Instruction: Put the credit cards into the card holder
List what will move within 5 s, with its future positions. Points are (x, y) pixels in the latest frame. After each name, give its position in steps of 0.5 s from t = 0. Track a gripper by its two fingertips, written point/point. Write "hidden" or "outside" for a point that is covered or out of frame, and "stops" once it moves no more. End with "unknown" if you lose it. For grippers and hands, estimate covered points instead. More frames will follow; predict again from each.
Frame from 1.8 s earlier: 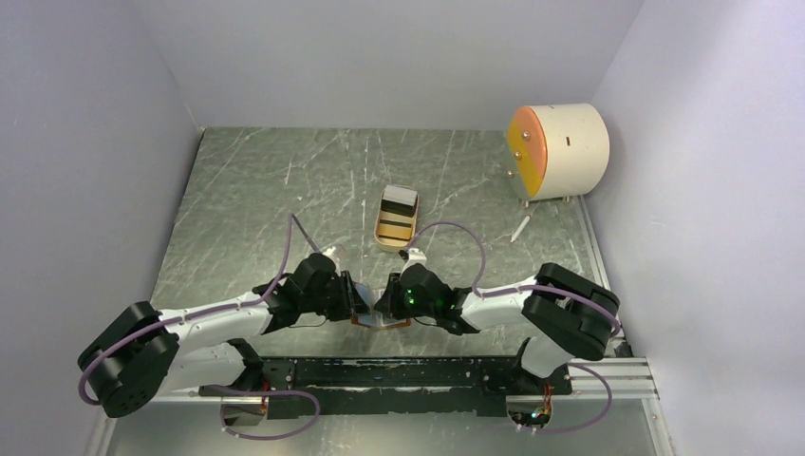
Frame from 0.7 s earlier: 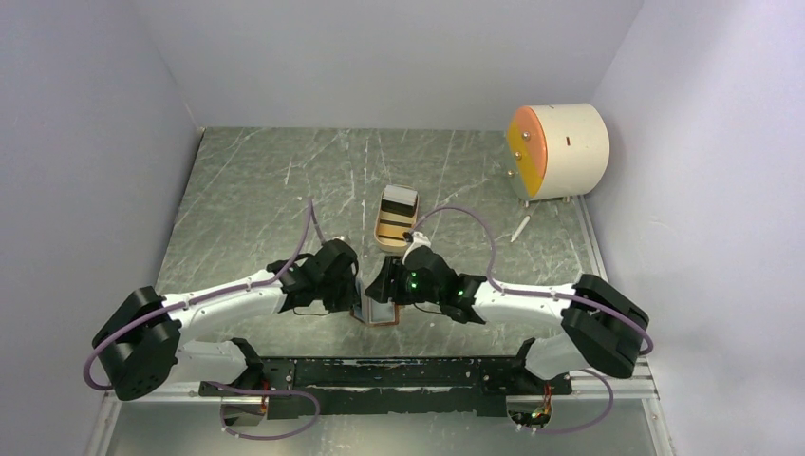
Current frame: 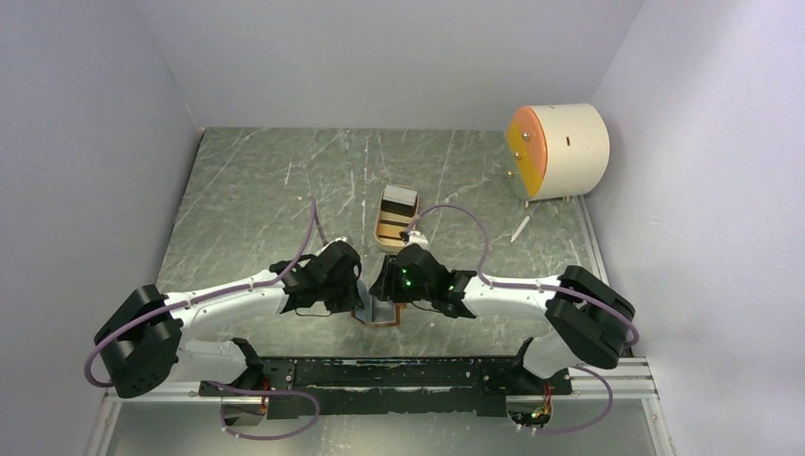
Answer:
black credit card: (398, 208) (398, 208) hidden hidden hidden hidden hidden hidden hidden (403, 224) (398, 279)
robot's right gripper: (371, 289)/(384, 290) (395, 280)/(411, 278) (392, 219)/(412, 208) (394, 208)/(407, 191) (395, 211)/(405, 192) (401, 204)/(409, 188) (401, 202)/(409, 188) (406, 194)/(407, 191) (403, 194)/(403, 194) (409, 229)/(409, 229) (401, 286)/(401, 286)

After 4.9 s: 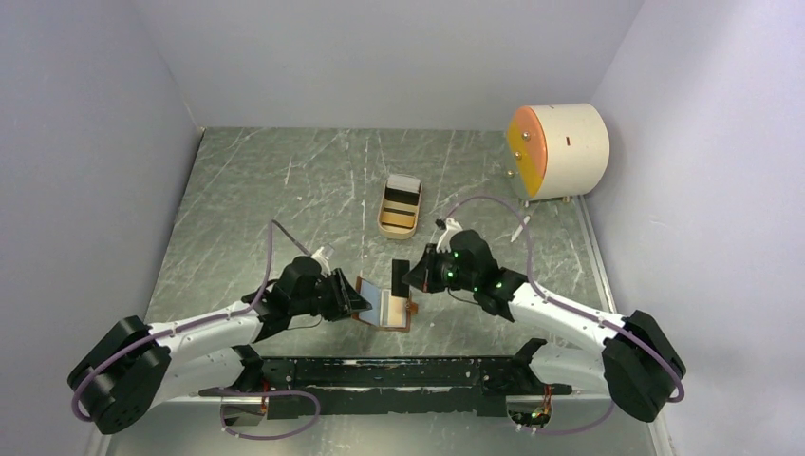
black credit card: (400, 277) (391, 289) (387, 296) (384, 303) (382, 308) (380, 309) (378, 308) (380, 305) (382, 305) (374, 305) (374, 307)
robot's left gripper: (364, 308)/(370, 305) (355, 314)/(359, 312) (353, 319)/(356, 317) (354, 319)/(356, 318) (354, 319)/(356, 318) (354, 319)/(356, 318) (354, 320)/(358, 318) (359, 316)/(361, 315) stops
robot's right gripper: (404, 278)/(404, 278) (394, 291)/(394, 291) (391, 295)/(391, 295) (387, 301)/(387, 301) (383, 308)/(383, 308) (378, 309)/(378, 309) (373, 303)/(382, 306) (378, 300)/(388, 303) (382, 299)/(393, 301) (377, 301)/(383, 302) (378, 306)/(383, 307)

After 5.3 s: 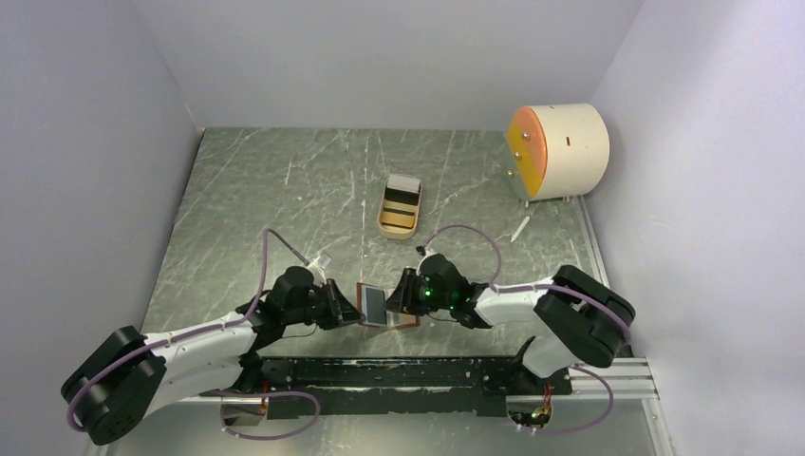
black credit card: (375, 306) (372, 297) (373, 295) (374, 297) (371, 296) (368, 293) (367, 291) hidden hidden hidden hidden
robot's left gripper: (364, 316)/(364, 316) (365, 306)/(365, 306) (368, 307)/(368, 307) (364, 309)/(367, 308) (365, 308)/(366, 308) (360, 297)/(360, 297) (371, 301)/(372, 301) (369, 303)/(369, 303) stops
robot's right gripper: (383, 306)/(390, 307) (385, 304)/(389, 304) (378, 309)/(382, 309) (379, 309)/(383, 309) (378, 309)/(384, 309) (383, 305)/(386, 305) (382, 304)/(386, 304) (396, 286)/(409, 285) (394, 224)/(417, 214) (401, 198)/(418, 178) (400, 195)/(412, 172)

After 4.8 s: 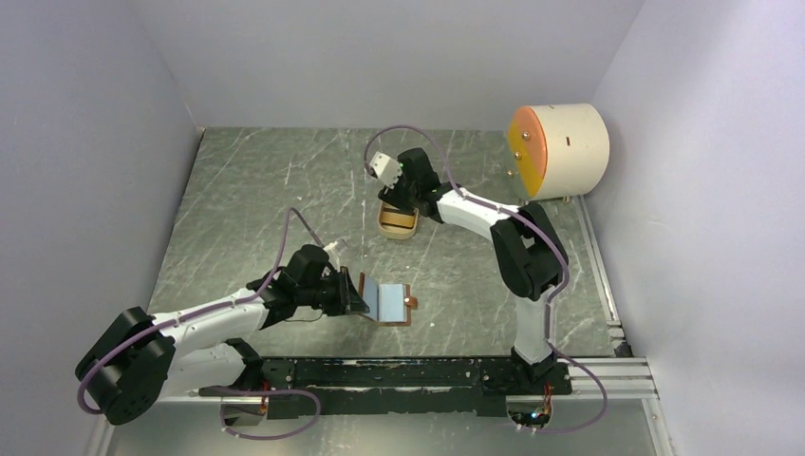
black credit card: hidden hidden hidden hidden hidden hidden (397, 203) (387, 261) (390, 286) (388, 290) (388, 296)
robot's left gripper: (367, 309)/(369, 309) (367, 309)/(369, 308) (367, 309)/(369, 308) (366, 311)/(368, 311) (366, 311)/(367, 311) (365, 311)/(367, 311) (369, 304)/(370, 303) (367, 308)/(371, 306) (360, 311)/(360, 311) (356, 320)/(356, 319) (356, 321)/(356, 321)
robot's right gripper: (402, 198)/(415, 176) (402, 197)/(412, 174) (404, 194)/(412, 174) (402, 183)/(408, 170) (401, 190)/(401, 189) (405, 191)/(406, 191) (408, 193)/(408, 193) (393, 262)/(393, 262) (392, 285)/(392, 285) (394, 287)/(394, 287) (396, 295)/(396, 295)

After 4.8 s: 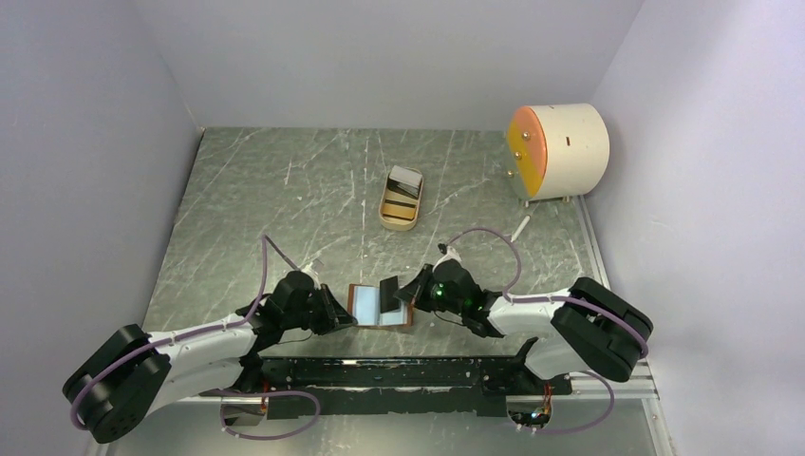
black credit card: (389, 295) (387, 297) (386, 300) (385, 306) (386, 304) (384, 306) (383, 306) (382, 305) (376, 305) (375, 305) (368, 306)
robot's right gripper: (396, 294)/(396, 294) (394, 298)/(394, 298) (392, 300)/(392, 300) (391, 307)/(391, 307) (393, 304)/(393, 304) (388, 306)/(389, 307) (380, 301)/(386, 305) (383, 300)/(391, 303) (377, 301)/(386, 304) stops

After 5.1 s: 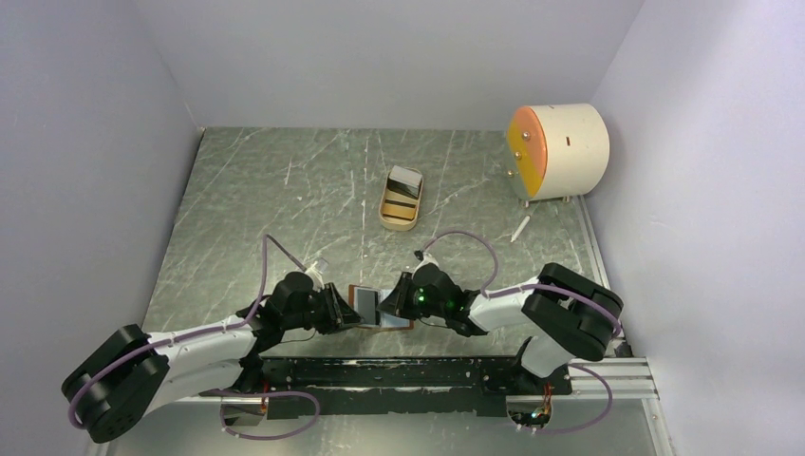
robot's left gripper: (361, 321)/(364, 319) (364, 315)/(367, 313) (365, 315)/(367, 313) (363, 304)/(367, 302) (364, 301)/(364, 301) (367, 302)/(367, 302) (368, 299)/(368, 299) (361, 299)/(363, 299) (366, 299)/(366, 299) (362, 290)/(362, 290) (375, 293)/(375, 293)

